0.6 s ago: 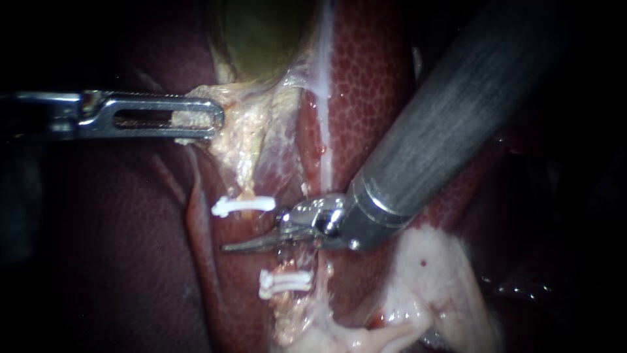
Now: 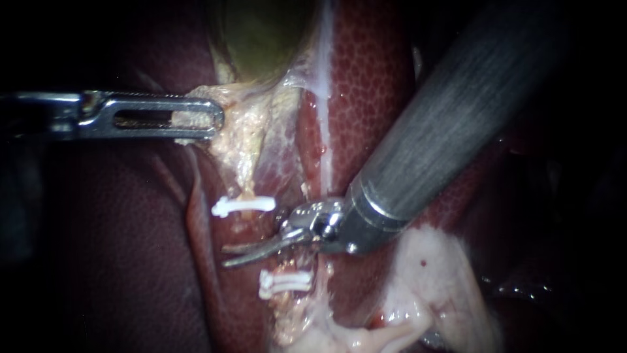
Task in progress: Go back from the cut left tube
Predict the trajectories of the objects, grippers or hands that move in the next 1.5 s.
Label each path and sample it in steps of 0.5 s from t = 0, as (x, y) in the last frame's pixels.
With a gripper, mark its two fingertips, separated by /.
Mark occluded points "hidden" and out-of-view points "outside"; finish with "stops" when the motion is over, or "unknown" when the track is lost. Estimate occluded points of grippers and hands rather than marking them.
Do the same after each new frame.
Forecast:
right gripper: (223, 249)/(223, 264) (234, 247)/(237, 280) (301, 228)/(308, 274) (371, 177)/(380, 227)

